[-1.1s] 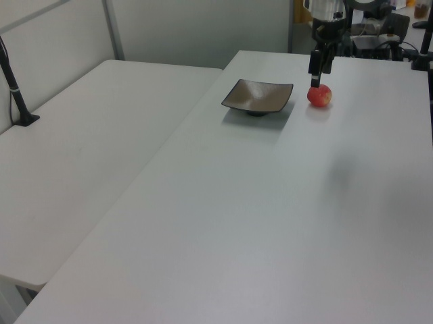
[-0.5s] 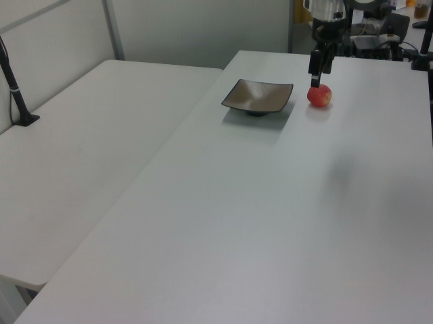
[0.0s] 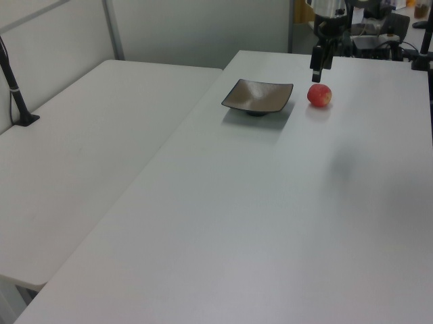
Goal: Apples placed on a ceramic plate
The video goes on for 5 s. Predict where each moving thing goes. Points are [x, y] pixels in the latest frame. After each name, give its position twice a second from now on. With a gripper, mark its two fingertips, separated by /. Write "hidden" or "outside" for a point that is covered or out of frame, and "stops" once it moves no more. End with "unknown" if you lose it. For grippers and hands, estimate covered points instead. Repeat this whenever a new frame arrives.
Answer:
red apple: [319, 96] [319, 96] [319, 96] [319, 96] [319, 96] [319, 96] [308, 82] [290, 70] [265, 84] [247, 96] [263, 94]
gripper: [327, 69]/[316, 82] [325, 70]/[314, 82] [326, 73]/[314, 85] [329, 74]/[316, 86] [327, 83]/[315, 96] [325, 89]/[317, 99] [317, 70]/[308, 79] [298, 68]/[286, 75] [281, 75]/[267, 81] [285, 73]/[266, 82] [314, 68]/[299, 82]

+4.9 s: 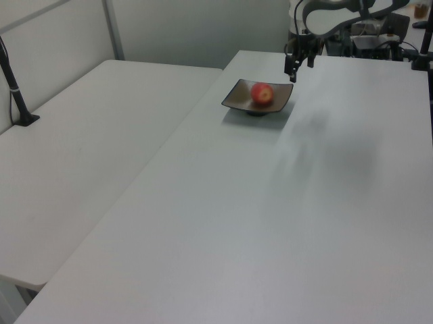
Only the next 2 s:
gripper: [310, 68]/[294, 82] [323, 74]/[310, 89] [333, 72]/[321, 85] [331, 74]/[321, 87] [331, 78]/[321, 90]

